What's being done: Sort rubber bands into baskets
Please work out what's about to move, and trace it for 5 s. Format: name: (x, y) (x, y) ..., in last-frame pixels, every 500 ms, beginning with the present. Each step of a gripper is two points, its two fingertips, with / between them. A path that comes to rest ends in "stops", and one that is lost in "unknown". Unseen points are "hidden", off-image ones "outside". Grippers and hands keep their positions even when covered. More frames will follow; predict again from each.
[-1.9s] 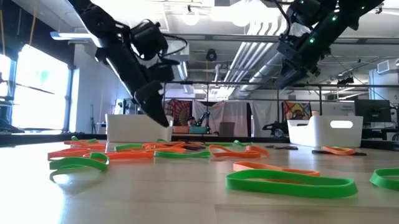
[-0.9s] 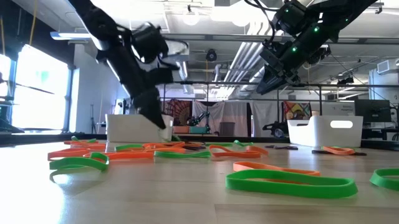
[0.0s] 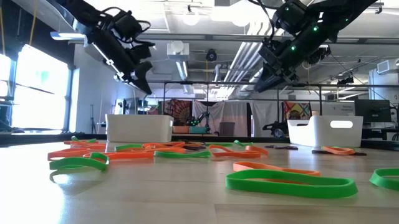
robot's left gripper: (150, 94)/(150, 94) (149, 110)/(151, 110) (156, 102)/(157, 102) (160, 98)/(160, 98) (168, 84)/(168, 84) (177, 71)/(177, 71) (181, 67)/(181, 67) (177, 75)/(177, 75) (172, 83)/(172, 83) stops
robot's right gripper: (255, 90)/(258, 92) (256, 92)/(259, 93) (258, 93)/(260, 93) (255, 90)/(255, 90) (253, 87)/(253, 87) (239, 91)/(239, 91) (233, 102)/(236, 104) (228, 104)/(232, 106) (203, 120)/(206, 120) (193, 133)/(196, 131) (195, 144)/(196, 144)

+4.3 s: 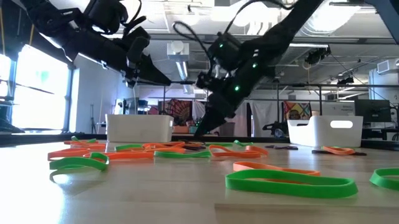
thin black band: (191, 145) (191, 145) (191, 145) (183, 134) (173, 121) (164, 119) (163, 116) (165, 99) (166, 74) hidden hidden
robot's left gripper: (172, 83)/(172, 83) (171, 84)/(171, 84) (171, 84)/(171, 84) (171, 84)/(171, 84) (171, 89)/(173, 86) (171, 98)/(172, 99) (168, 105)/(168, 105) (169, 92)/(169, 92) (138, 39)/(138, 39) outside outside
robot's right gripper: (196, 136)/(198, 135) (196, 140)/(197, 140) (196, 145)/(196, 145) (192, 120)/(192, 120) (181, 106)/(181, 106) (175, 100)/(175, 100) (172, 97)/(172, 97) (182, 92)/(186, 93) (202, 106)/(202, 106) stops

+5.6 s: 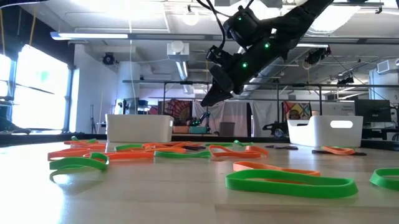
green rubber band: (84, 140) (84, 140) (84, 140) (84, 140) (84, 140) (84, 140) (82, 141) (90, 134) (116, 118) hidden hidden
robot's left gripper: outside outside (59, 64)/(59, 64) (92, 102)/(92, 101) (78, 126)/(70, 127) (84, 132)/(77, 134) (73, 139)/(64, 141) (90, 130)/(90, 130) (133, 98)/(133, 98) (138, 110)/(138, 110) (140, 101)/(142, 102)
robot's right gripper: (202, 105)/(202, 105) (201, 105)/(201, 105) (196, 99)/(196, 99) (195, 101)/(195, 101) (196, 103)/(196, 103) stops

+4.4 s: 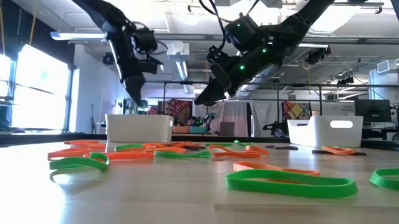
orange rubber band: (81, 142) (81, 142) (81, 142) (81, 142) (81, 142) (81, 142) (87, 139) (120, 115) (173, 79) (194, 71) (200, 68)
robot's left gripper: (139, 105)/(139, 105) (139, 106)/(141, 107) (132, 90)/(134, 90) (124, 92)/(124, 92) (102, 118)/(103, 118) (88, 136)/(90, 138) (86, 142)/(86, 143) (127, 112)/(127, 112) (180, 69)/(180, 69) (197, 76)/(197, 76) (206, 61)/(206, 61)
robot's right gripper: (196, 103)/(196, 103) (197, 105)/(197, 105) (194, 106)/(194, 106) (203, 113)/(203, 113) (196, 105)/(196, 105) (196, 105)/(196, 105) (197, 106)/(197, 106) (195, 103)/(195, 103) (195, 88)/(195, 89) (194, 80)/(198, 82) (191, 71)/(196, 76)

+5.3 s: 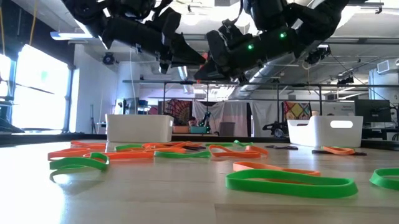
orange rubber band: hidden hidden hidden hidden hidden hidden hidden hidden hidden (364, 126) (318, 99)
robot's left gripper: (205, 62)/(206, 62) (202, 69)/(205, 65) (197, 76)/(201, 74) (196, 78)/(200, 76) (196, 80)/(199, 77) (195, 80)/(198, 78) (193, 84)/(196, 82) stops
robot's right gripper: (195, 77)/(196, 78) (221, 71)/(221, 71) (281, 87)/(281, 87) (313, 117)/(313, 117) (311, 120)/(319, 117) (320, 93)/(321, 94) outside outside outside (357, 116)/(357, 116) (318, 95)/(318, 94)

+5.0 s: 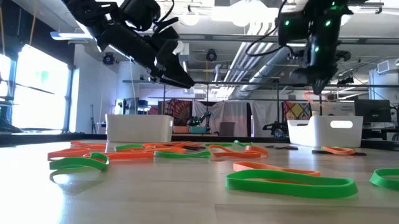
orange rubber band: (318, 99) hidden (317, 114) (296, 108) (269, 86) (286, 93) hidden hidden hidden hidden hidden
green rubber band: (243, 144) (243, 144) (243, 144) (243, 144) (243, 144) (243, 144) (243, 144) (243, 144) (243, 144) (241, 142) (236, 135)
robot's right gripper: (318, 95)/(318, 94) (327, 119)/(327, 119) (319, 110)/(319, 110) (298, 100)/(298, 100) (263, 77)/(263, 77) (299, 95)/(299, 95) (312, 121)/(317, 118) (274, 104)/(279, 104) (239, 117)/(242, 119) (239, 145)/(242, 145) (220, 112)/(220, 112)

